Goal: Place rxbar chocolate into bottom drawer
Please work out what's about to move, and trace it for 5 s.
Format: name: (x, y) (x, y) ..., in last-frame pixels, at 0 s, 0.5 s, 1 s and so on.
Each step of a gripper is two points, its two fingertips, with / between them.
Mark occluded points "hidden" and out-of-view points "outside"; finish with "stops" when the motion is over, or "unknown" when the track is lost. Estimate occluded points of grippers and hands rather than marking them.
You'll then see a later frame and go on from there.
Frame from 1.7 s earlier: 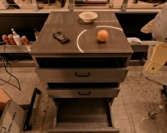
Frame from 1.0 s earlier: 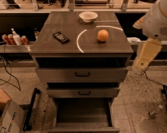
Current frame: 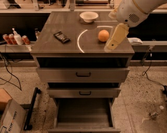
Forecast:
robot gripper with cream fingers: (106, 50)/(109, 16) (102, 53)/(106, 19) (93, 52)/(98, 21) (81, 49)/(87, 22) (70, 46)/(77, 24) (64, 45)/(70, 24) (63, 45)/(70, 26) (61, 47)/(69, 27) (59, 45)/(66, 30) (59, 42)/(62, 34) (59, 40)/(61, 35)

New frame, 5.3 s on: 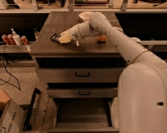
robot gripper with cream fingers: (59, 40)/(61, 35) (59, 40)/(61, 35) (59, 40)/(61, 35) (59, 40)/(61, 35) (59, 40)/(61, 35) (59, 40)/(61, 35) (59, 40)/(61, 35) (57, 45)/(66, 31) (57, 47)/(68, 29) (57, 45)/(65, 33) (58, 41)/(62, 36)

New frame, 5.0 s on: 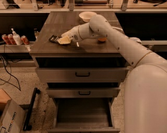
black rxbar chocolate bar: (58, 40) (55, 38) (53, 38) (61, 49) (68, 61) (77, 78) (85, 92) (88, 96) (86, 96) (84, 100) (83, 105)
robot gripper with cream fingers: (58, 41)/(62, 36) (56, 39)/(59, 33) (54, 39)/(57, 32) (62, 51)/(65, 44) (69, 63)/(73, 56) (78, 81)/(83, 74) (86, 95)/(91, 90) (90, 98)/(94, 93) (88, 99)/(92, 94) (85, 102)/(89, 98) (85, 107)/(88, 102)

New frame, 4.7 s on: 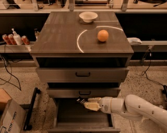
black rxbar chocolate bar: (84, 103) (83, 106) (84, 108) (85, 108) (84, 108) (83, 109) (83, 109) (84, 111) (85, 112) (86, 113) (87, 116)
robot gripper with cream fingers: (85, 104)/(88, 100) (85, 108)/(88, 103) (86, 109)/(89, 105) (87, 109)/(90, 106) (85, 109)/(88, 107) (84, 110)/(87, 107) (84, 111)/(87, 109) (85, 112)/(87, 110) (86, 112)/(88, 111) stops

